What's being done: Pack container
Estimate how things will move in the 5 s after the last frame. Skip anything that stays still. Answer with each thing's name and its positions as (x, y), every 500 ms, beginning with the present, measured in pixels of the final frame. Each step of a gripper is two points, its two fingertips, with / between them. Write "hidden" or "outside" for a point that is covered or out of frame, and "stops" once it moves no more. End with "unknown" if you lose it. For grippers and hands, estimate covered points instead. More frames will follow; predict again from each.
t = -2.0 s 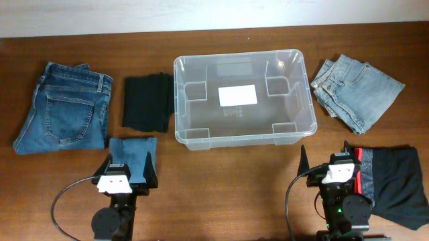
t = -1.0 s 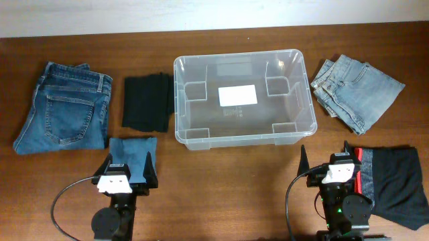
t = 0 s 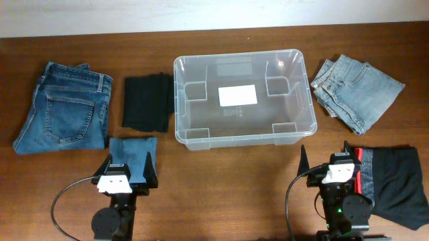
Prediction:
robot's right gripper: (303, 146)/(340, 143) (303, 146)/(340, 143) (303, 146)/(340, 143) (297, 145)/(333, 137) (327, 121)/(368, 122) (385, 70)/(425, 84) (399, 91)/(425, 113) (369, 114)/(385, 136) (350, 106)/(370, 125) (350, 105)/(369, 126) (350, 106)/(366, 126)

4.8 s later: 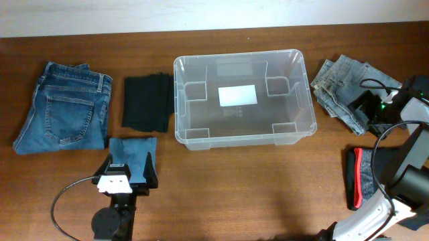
light blue folded jeans: (355, 92) (355, 92) (358, 94) (368, 90) (354, 66) (279, 56) (244, 75) (236, 97) (236, 99) (239, 99) (244, 100)
robot's right gripper: (349, 106)/(367, 128) (353, 112)/(362, 123) (360, 120)/(360, 121) (389, 92)/(389, 92) (374, 45)/(374, 45) (277, 41)/(277, 41) (256, 69)/(256, 69) (243, 90)/(244, 90) (243, 97)/(243, 97) (248, 98)/(249, 97) (257, 103)/(265, 96)

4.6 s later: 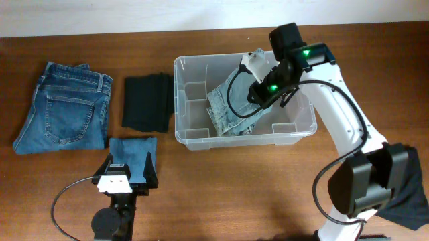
light blue folded jeans: (240, 98) (245, 100) (249, 102) (254, 104) stops
robot's right gripper: (249, 99)/(250, 98) (258, 103)/(268, 95) (279, 99)/(291, 92) (282, 106)/(282, 106) (283, 128)/(284, 128) (281, 132)/(281, 132) (318, 97)/(318, 97) (405, 131)/(407, 133) (378, 144)/(394, 158) (346, 136)/(376, 154) (362, 139)/(399, 159)

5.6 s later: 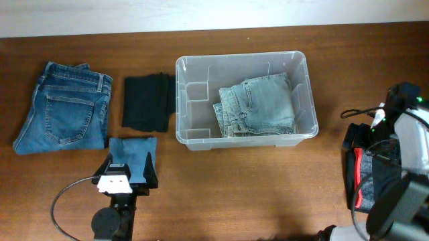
black garment with red waistband: (387, 185) (387, 185) (387, 185) (387, 185) (386, 185) (385, 184) (383, 184) (375, 181) (352, 163) (317, 135) (283, 108)
robot's right gripper: (346, 149)/(379, 162) (344, 151)/(376, 164) (342, 152)/(373, 164) (338, 152)/(368, 164) (349, 157)/(363, 162) (355, 159)/(357, 160) (355, 159)/(357, 160) (353, 158)/(355, 159) (349, 131)/(351, 132) (338, 64)/(340, 64) (275, 60)/(276, 59)

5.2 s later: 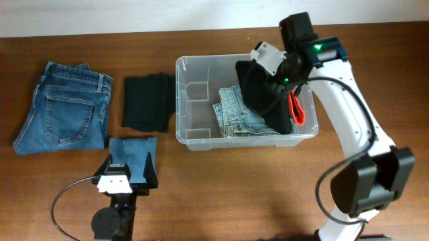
black garment with red waistband: (269, 97) (265, 82) (268, 67) (270, 74) (267, 42) (271, 45) (269, 83) (264, 100) (259, 110) stops
robot's right gripper: (272, 83)/(273, 82) (267, 58)/(268, 56) (271, 54)/(271, 52) (272, 66)/(272, 64) (277, 3)/(278, 1) (282, 29)/(282, 27) (269, 69)/(270, 67) (257, 94)/(257, 92) (252, 124)/(252, 104) (260, 101)/(260, 101) (271, 122)/(271, 122)

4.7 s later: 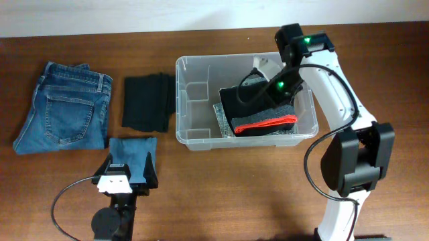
robot's left gripper: (112, 155)/(148, 154) (112, 155)/(148, 154) (112, 155)/(148, 154) (112, 155)/(148, 154) (112, 155)/(148, 154) (112, 155)/(148, 154) (113, 149)/(150, 151) (98, 140)/(141, 141) (124, 144)/(158, 147) (133, 146)/(165, 146) (126, 150)/(158, 148)
robot's right gripper: (266, 105)/(266, 105) (271, 121)/(272, 121) (313, 67)/(323, 66) (412, 85)/outside (428, 92)/outside stops

